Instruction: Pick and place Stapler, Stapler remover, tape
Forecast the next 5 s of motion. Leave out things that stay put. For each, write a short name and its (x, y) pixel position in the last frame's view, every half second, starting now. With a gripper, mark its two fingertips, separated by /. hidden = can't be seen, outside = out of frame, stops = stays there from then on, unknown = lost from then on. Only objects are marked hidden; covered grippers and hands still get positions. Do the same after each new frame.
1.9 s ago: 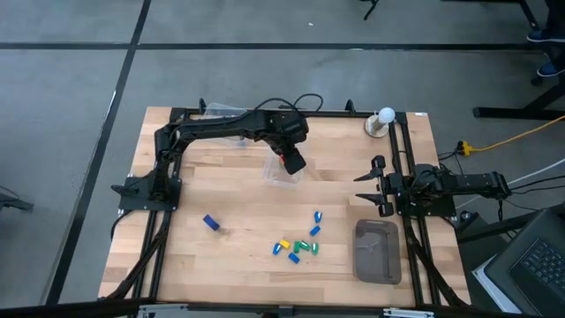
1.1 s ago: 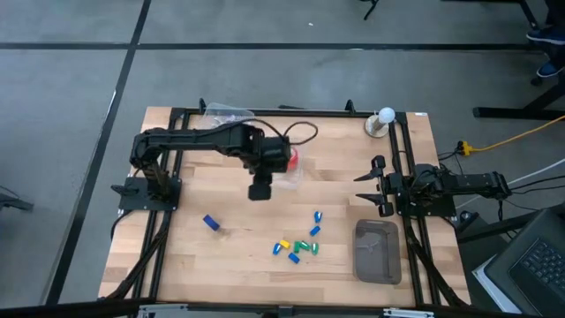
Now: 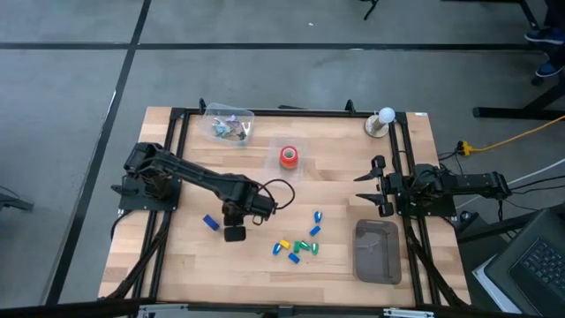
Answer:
blue tape roll: (211, 223) (211, 223) hidden hidden hidden hidden (298, 154) (299, 149) (301, 144) stops
robot's left gripper: (231, 215)/(231, 220) (219, 218)/(218, 223) (211, 218)/(207, 227) (217, 217)/(212, 227) (226, 214)/(224, 219) (262, 169)/(262, 176) (295, 149)/(294, 155) (304, 142)/(303, 147) (302, 136)/(302, 142) (297, 137)/(296, 143) (295, 141)/(294, 147)

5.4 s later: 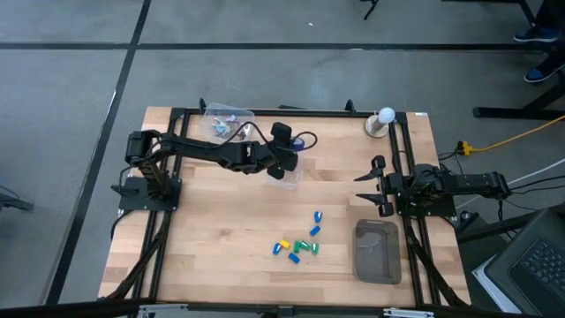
robot's left gripper: (295, 141)/(293, 147) (294, 141)/(293, 147) (294, 141)/(293, 147) (294, 141)/(293, 147) (295, 142)/(294, 148) (289, 144)/(287, 150) (289, 145)/(288, 150) (291, 145)/(289, 151) (291, 145)/(289, 151) (289, 148)/(286, 157) (289, 151)/(286, 161)

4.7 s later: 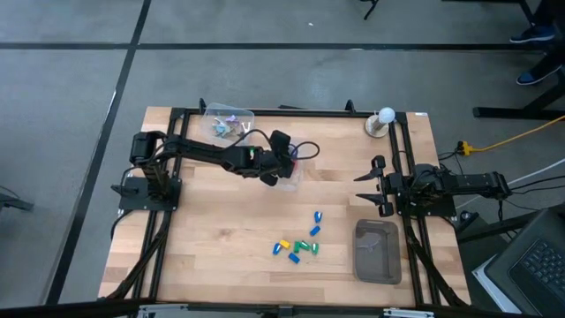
blue tape roll: (290, 151) (289, 150) (289, 152) (289, 152) (289, 152) (290, 144) (290, 136) (291, 128) stops
red tape roll: (289, 156) hidden hidden hidden (289, 156) (289, 149) (290, 142) (290, 135) stops
clear plastic container: (286, 164) (286, 164) (286, 164) (286, 164) (286, 164) (287, 155) (289, 147) (290, 138) stops
robot's left gripper: (289, 149)/(285, 158) (289, 148)/(286, 158) (289, 148)/(288, 159) (291, 153)/(291, 165) (296, 174)/(295, 186) (286, 200)/(286, 203) (283, 185)/(283, 185) (288, 158)/(288, 158) (296, 160)/(296, 160) stops
robot's right gripper: (356, 195)/(354, 181) (356, 195)/(354, 181) (356, 195)/(354, 181) (356, 195)/(354, 181) (356, 195)/(354, 181) (356, 195)/(354, 181) (356, 195)/(354, 181) (356, 195)/(354, 181) (357, 194)/(355, 180) (366, 186)/(361, 174) (361, 228)/(354, 216)

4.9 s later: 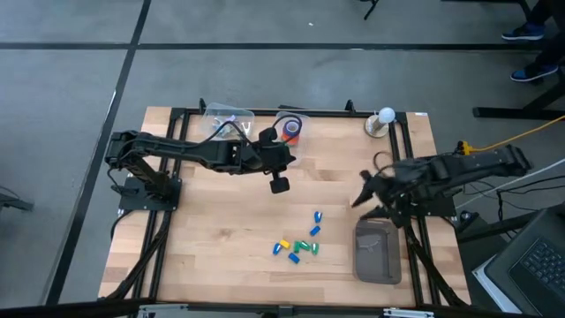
gray plastic lid: (377, 252) (377, 252) (371, 246) (357, 239) (339, 232) (331, 228) (331, 228) (331, 228) (331, 228) (325, 221) (305, 201)
small blue cap: (318, 216) (318, 216) (318, 216) (318, 216) (307, 214) (300, 213) (300, 213) (300, 213) (300, 213) (295, 212) (284, 212)
small blue cap: (314, 231) (314, 231) (314, 231) (314, 231) (310, 232) (306, 232) (306, 232) (306, 232) (306, 232) (304, 232) (298, 233)
robot's left gripper: (295, 158)/(295, 158) (295, 159)/(295, 159) (295, 159)/(295, 159) (295, 160)/(295, 160) (292, 164)/(292, 164) (287, 169)/(287, 169) stops
robot's right gripper: (360, 219)/(353, 207) (373, 252)/(366, 242) (356, 238)/(352, 226) (342, 239)/(336, 227) (318, 222)/(313, 210) (298, 215)/(294, 202) (320, 211)/(316, 197) (364, 238)/(359, 225) (369, 246)/(367, 234) (356, 250)/(354, 238) (332, 221)/(334, 209)

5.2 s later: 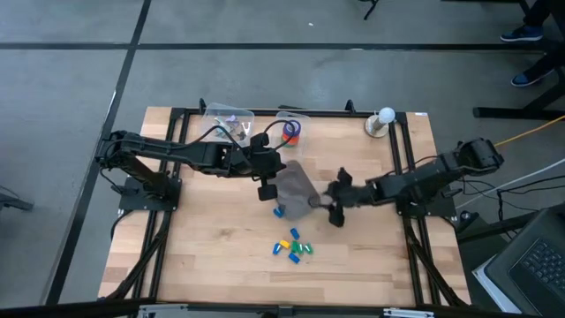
gray plastic lid: (293, 190) (282, 187) (282, 187) (282, 187) (282, 187) (282, 187) (282, 187) (269, 177) (262, 172) stops
small blue cap: (278, 212) (271, 214) hidden hidden hidden (271, 214) stops
small blue cap: (294, 258) (294, 258) (294, 258) (294, 258) (294, 258) (294, 258) (293, 259) (280, 260) stops
small yellow cap: (284, 244) (284, 244) (284, 244) (284, 244) (284, 244) (284, 244) (283, 242) (258, 229) (252, 226) hidden (252, 226)
small green cap: (294, 246) (294, 246) (294, 246) (294, 246) (294, 246) (294, 246) (290, 246) (266, 230) (260, 226) stops
small green cap: (300, 248) (300, 248) (300, 248) (300, 248) (300, 248) (300, 248) (295, 248) (271, 231) (265, 225) stops
small green cap: (308, 248) (308, 248) (308, 248) (308, 248) (308, 248) (308, 248) (305, 252) (280, 234) (274, 226) stops
robot's left gripper: (285, 166)/(285, 166) (278, 185)/(278, 185) (268, 205)/(268, 205) (260, 218)/(260, 218) (277, 200)/(277, 200) (279, 194)/(279, 194) (275, 196)/(275, 196) (271, 196)/(271, 196) (269, 195)/(269, 195) (258, 210)/(258, 210) (252, 203)/(252, 204)
robot's right gripper: (321, 206)/(324, 195) (305, 199)/(305, 187) (318, 204)/(315, 192) (346, 209)/(342, 196) (339, 239)/(335, 226) (325, 251)/(319, 239) (313, 257)/(305, 246) (281, 242)/(275, 230) (288, 232)/(280, 221) (315, 230)/(307, 219) (336, 220)/(332, 207)

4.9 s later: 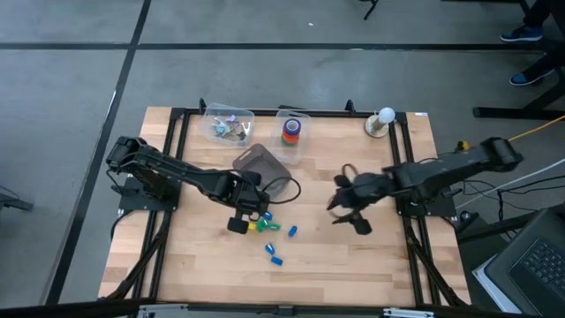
gray plastic lid: (262, 172) (262, 172) (262, 172) (262, 172) (262, 172) (262, 172) (262, 172) (262, 172) (262, 172) (262, 173) (249, 181)
robot's left gripper: (255, 205)/(255, 206) (249, 193)/(247, 199) (249, 186)/(247, 193) (249, 184)/(247, 191) (249, 180)/(248, 187) (249, 178)/(248, 185) (250, 182)/(248, 189) (250, 185)/(248, 191) (257, 184)/(254, 189) (253, 189)/(252, 192) (257, 198)/(258, 199)
robot's right gripper: (333, 223)/(328, 210) (344, 210)/(341, 197) (353, 202)/(350, 189) (356, 181)/(358, 168) (360, 183)/(360, 170) (360, 204)/(355, 191) stops

